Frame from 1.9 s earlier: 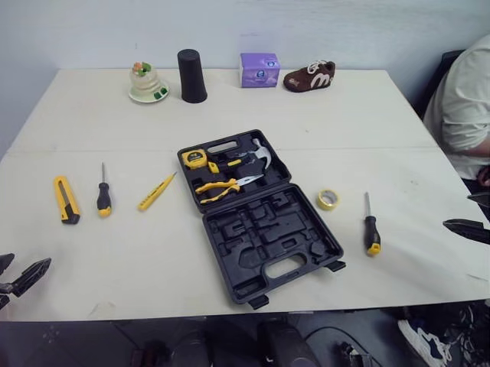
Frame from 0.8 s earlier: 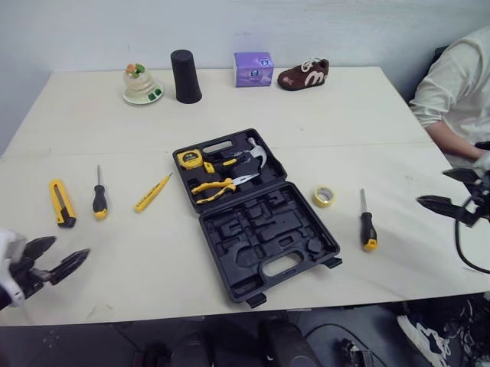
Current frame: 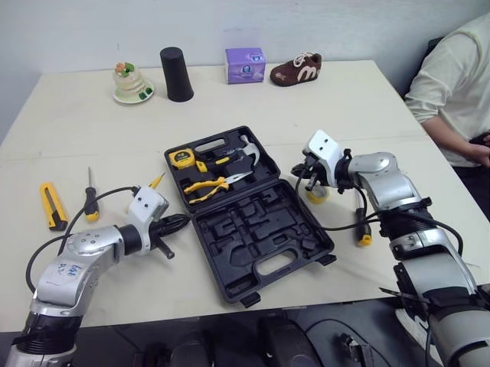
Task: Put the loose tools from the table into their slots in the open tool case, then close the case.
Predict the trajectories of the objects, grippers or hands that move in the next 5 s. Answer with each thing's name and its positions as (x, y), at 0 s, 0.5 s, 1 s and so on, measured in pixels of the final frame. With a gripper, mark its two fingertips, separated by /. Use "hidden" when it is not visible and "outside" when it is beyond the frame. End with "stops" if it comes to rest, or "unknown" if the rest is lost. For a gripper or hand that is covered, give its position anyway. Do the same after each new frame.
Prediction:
black plastic tool case: (246, 214) (242, 219) (238, 224) (240, 225) (242, 226) (244, 226) (243, 225) (243, 225) (246, 226) stops
black and yellow screwdriver: (91, 199) (92, 198) (93, 198) (96, 196) (100, 194) (102, 193) (101, 193) (102, 192) (131, 161) (219, 210) (226, 216)
black and yellow screwdriver: (362, 220) (362, 221) (361, 221) (366, 225) (369, 227) (370, 228) (369, 227) (371, 226) (374, 229) (371, 226) (375, 229)
yellow voltage tester pen: (145, 194) (146, 194) (146, 194) (150, 193) (153, 192) (154, 192) (154, 191) (154, 190) (156, 190) (155, 190) (162, 188)
yellow utility knife: (53, 206) (54, 206) (54, 206) (59, 203) (62, 200) (64, 199) (64, 199) (64, 199) (66, 196) (65, 197) (72, 194)
left gripper: (189, 216)/(191, 219) (186, 212)/(187, 215) (184, 207)/(184, 211) (139, 225)/(144, 230) (67, 241)/(79, 245) (16, 240)/(38, 240) (58, 217)/(86, 217) (94, 198)/(120, 198) (136, 158)/(140, 169) (223, 208)/(221, 213) (231, 214)/(226, 222)
right gripper: (292, 168)/(291, 172) (288, 183)/(287, 187) (284, 198)/(283, 201) (332, 213)/(331, 218) (402, 219)/(390, 232) (427, 205)/(405, 231) (340, 179)/(327, 217) (268, 157)/(263, 204) (304, 175)/(293, 215) (339, 211)/(325, 250) (340, 215)/(324, 253)

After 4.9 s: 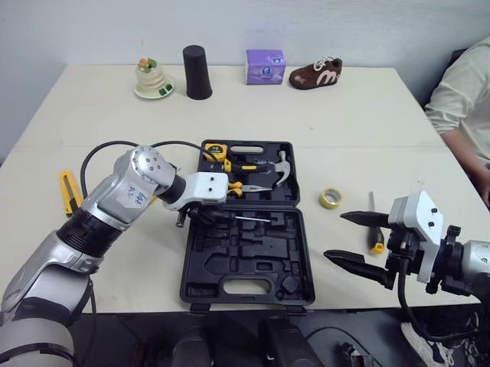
black plastic tool case: (248, 225) (246, 221) (245, 221) (245, 223) (244, 226) (245, 227) (246, 227) (247, 226) (245, 226) (240, 225) (236, 223)
black and yellow screwdriver: (226, 216) (227, 213) (226, 214) (225, 216) (225, 218) (225, 219) (226, 219) (227, 219) (225, 218) (219, 218) (214, 218)
black and yellow screwdriver: (375, 229) (376, 229) (375, 229) (374, 231) (373, 233) (373, 234) (375, 235) (377, 236) (376, 233) (342, 216) (278, 215)
yellow voltage tester pen: (162, 188) (163, 188) (162, 188) (162, 190) (162, 192) (162, 193) (163, 191) (165, 190) (161, 191) (154, 193) (148, 192)
yellow utility knife: (72, 194) (74, 193) (73, 193) (74, 196) (75, 198) (76, 199) (76, 197) (76, 196) (72, 197) (63, 203) (55, 203)
left gripper: (231, 215)/(229, 220) (230, 209)/(216, 231) (237, 208)/(236, 213) (195, 206)/(203, 213) (154, 203)/(170, 214) (144, 198)/(163, 215) (180, 187)/(194, 216) (217, 176)/(226, 217) (252, 180)/(248, 230) (221, 199)/(214, 244) (184, 209)/(179, 250)
right gripper: (340, 215)/(324, 253) (339, 216)/(322, 254) (336, 216)/(320, 254) (366, 218)/(346, 250) (395, 219)/(372, 246) (406, 222)/(384, 243) (390, 227)/(375, 240) (374, 232)/(366, 238) (374, 233)/(366, 237) (347, 218)/(339, 228) (280, 213)/(275, 225)

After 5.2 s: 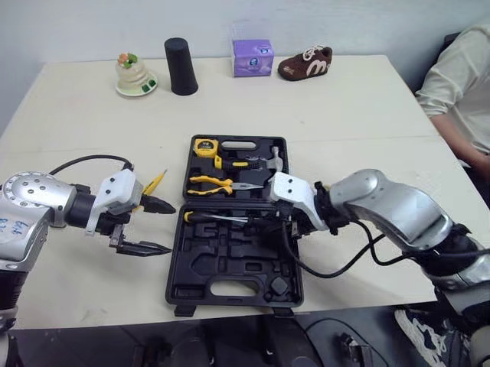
black and yellow screwdriver: (250, 222) (253, 230) (252, 227) (253, 227) (254, 229) (256, 231) (259, 232) stops
yellow voltage tester pen: (147, 191) (144, 191) (144, 191) (145, 191) (148, 193) (149, 194) (150, 194) (153, 194) (152, 192) (147, 192) (145, 201)
yellow utility knife: (53, 202) (52, 203) (52, 203) (54, 203) (57, 204) (58, 204) (59, 203) (63, 201) stops
left gripper: (176, 211)/(171, 251) (178, 206)/(176, 246) (184, 204)/(182, 243) (189, 202)/(186, 241) (187, 202)/(188, 239) (113, 223)/(131, 246) (29, 239)/(67, 245) (87, 200)/(120, 212) (140, 187)/(165, 203) (141, 189)/(151, 198) (141, 200)/(148, 205)
right gripper: (248, 219)/(244, 228) (249, 224)/(247, 233) (244, 216)/(241, 231) (232, 207)/(230, 234) (238, 218)/(236, 233) (312, 211)/(302, 224) (402, 187)/(382, 215) (361, 183)/(351, 222) (293, 179)/(286, 225) (295, 184)/(287, 229) (299, 190)/(291, 235)

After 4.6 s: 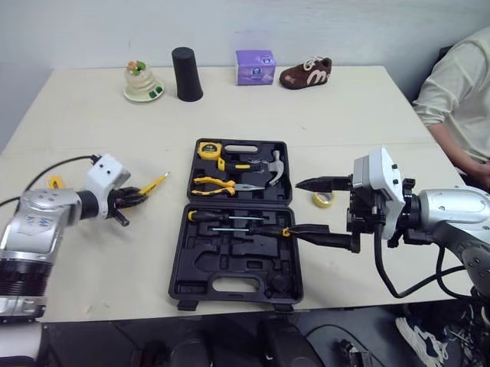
yellow voltage tester pen: (145, 192) (144, 203) (143, 215) (143, 213) (145, 212) (156, 200) (179, 200) (210, 231) (217, 239) stops
left gripper: (141, 190)/(148, 196) (142, 202)/(148, 208) (142, 215)/(148, 219) (129, 210)/(145, 222) (131, 207)/(151, 221) (152, 195)/(162, 207) (179, 196)/(180, 207) (210, 228)/(206, 236) (220, 225)/(210, 249) (222, 219)/(210, 252) (221, 222)/(213, 246)
right gripper: (296, 185)/(287, 230) (300, 191)/(292, 236) (305, 196)/(298, 242) (300, 196)/(294, 243) (296, 198)/(291, 244) (300, 201)/(294, 246) (307, 207)/(300, 251) (311, 216)/(303, 260) (312, 217)/(304, 262) (313, 216)/(304, 259) (316, 212)/(307, 253)

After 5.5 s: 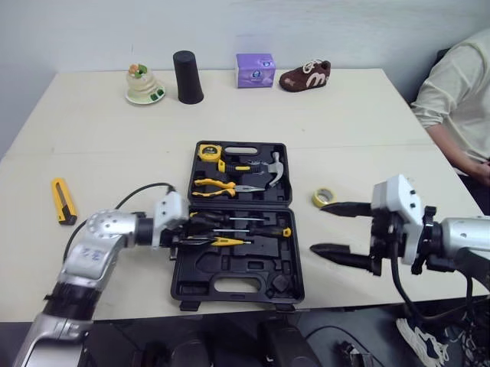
black and yellow screwdriver: (218, 218) (221, 217) (219, 217) (218, 218) (216, 217) (216, 217) (217, 217) (221, 217) (224, 217) stops
yellow voltage tester pen: (217, 241) (219, 241) (219, 241) (217, 242) (215, 241) (215, 241) (217, 241) (220, 241) (224, 241) stops
yellow utility knife: (64, 202) (67, 200) (65, 200) (61, 200) (60, 200) (60, 201) (113, 204) (204, 221) (232, 251) (242, 260) (246, 263)
left gripper: (220, 225)/(217, 240) (64, 260)/(98, 260) (30, 228)/(69, 217) (46, 195)/(81, 193) (48, 188)/(79, 189) (53, 191)/(76, 193) (111, 198)/(119, 205) (203, 213)/(204, 229) (234, 244)/(233, 260) (243, 253)/(242, 269) (247, 256)/(245, 273)
right gripper: (319, 208)/(310, 248) (391, 183)/(374, 211) (350, 170)/(349, 209) (291, 177)/(296, 224) (275, 180)/(279, 228) (274, 179)/(275, 226) (286, 195)/(284, 241) (304, 227)/(299, 272) (306, 239)/(299, 284) (308, 242)/(300, 287) (309, 243)/(300, 287)

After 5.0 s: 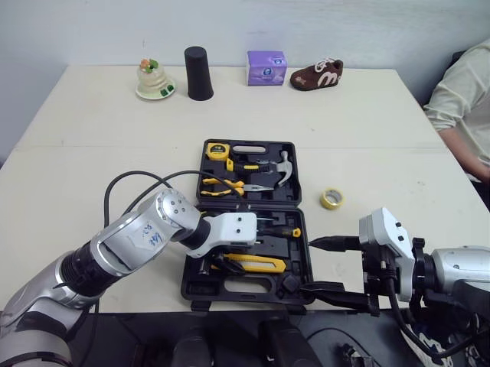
left gripper: (247, 256)/(245, 273) (239, 236)/(237, 271) (256, 248)/(253, 268) (253, 254)/(250, 259) (253, 247)/(249, 253) (257, 244)/(254, 251) (256, 253)/(253, 258) (256, 256)/(253, 262) (254, 241)/(252, 255) (250, 215)/(251, 242) (247, 189)/(250, 229)
right gripper: (309, 243)/(300, 287) (312, 242)/(303, 286) (310, 239)/(302, 283) (311, 238)/(302, 281) (313, 236)/(304, 278) (315, 235)/(305, 276) (315, 237)/(305, 278) (316, 235)/(306, 275) (320, 225)/(312, 264) (327, 213)/(322, 249) (333, 201)/(331, 234)

